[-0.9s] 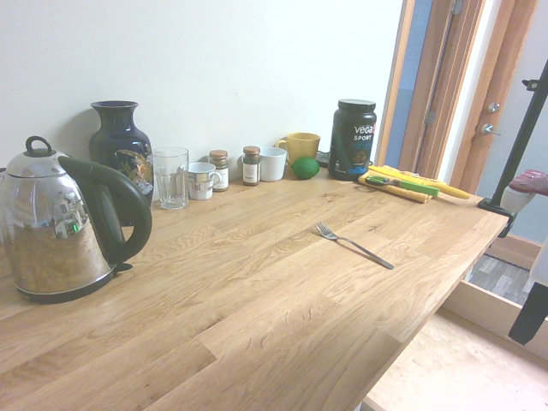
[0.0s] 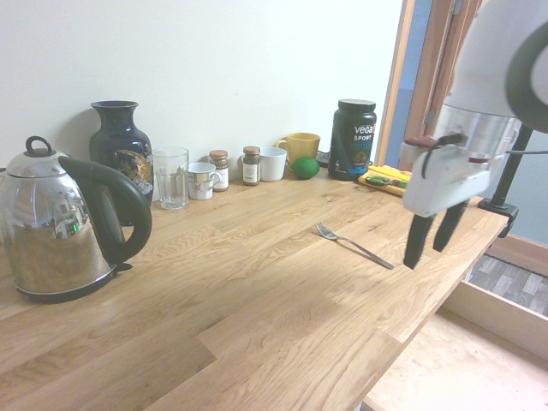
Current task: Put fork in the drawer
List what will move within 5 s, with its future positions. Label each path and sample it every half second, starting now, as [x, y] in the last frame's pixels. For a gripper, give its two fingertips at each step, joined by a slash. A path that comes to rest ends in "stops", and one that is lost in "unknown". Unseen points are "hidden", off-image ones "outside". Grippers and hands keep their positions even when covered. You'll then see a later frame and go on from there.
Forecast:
silver metal fork: [354, 244] [354, 244] [354, 244] [354, 244] [354, 244] [354, 244] [354, 244] [351, 245] [347, 246] [354, 233] [374, 228]
robot gripper with black fingers: [409, 267]/[438, 250] [366, 247]/[398, 235] [348, 244]/[379, 232] [336, 244]/[368, 232] [331, 250]/[362, 239] [332, 250]/[358, 240] [337, 248]/[354, 242] [338, 248]/[349, 243] [339, 247]/[345, 244] [346, 235]/[351, 232] [365, 230]/[370, 227]

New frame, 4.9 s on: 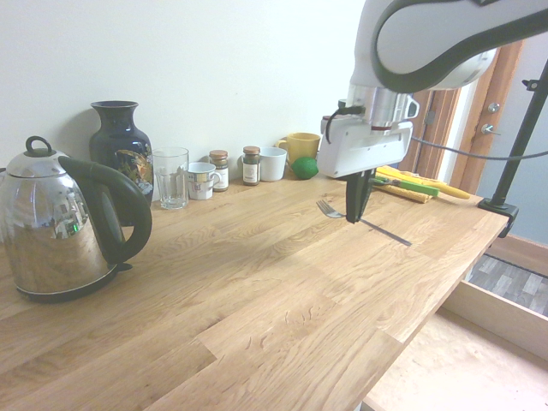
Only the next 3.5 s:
silver metal fork: [361, 221] [427, 256] [492, 292] [496, 332] [499, 371] [497, 394] [494, 404] [492, 408]
robot gripper with black fingers: [352, 223]/[357, 220] [418, 259]/[423, 256] [484, 295]/[488, 292] [487, 335]/[492, 331] [491, 375]/[495, 370] [490, 397]/[495, 393] [488, 407]/[492, 402] [486, 409]/[493, 402]

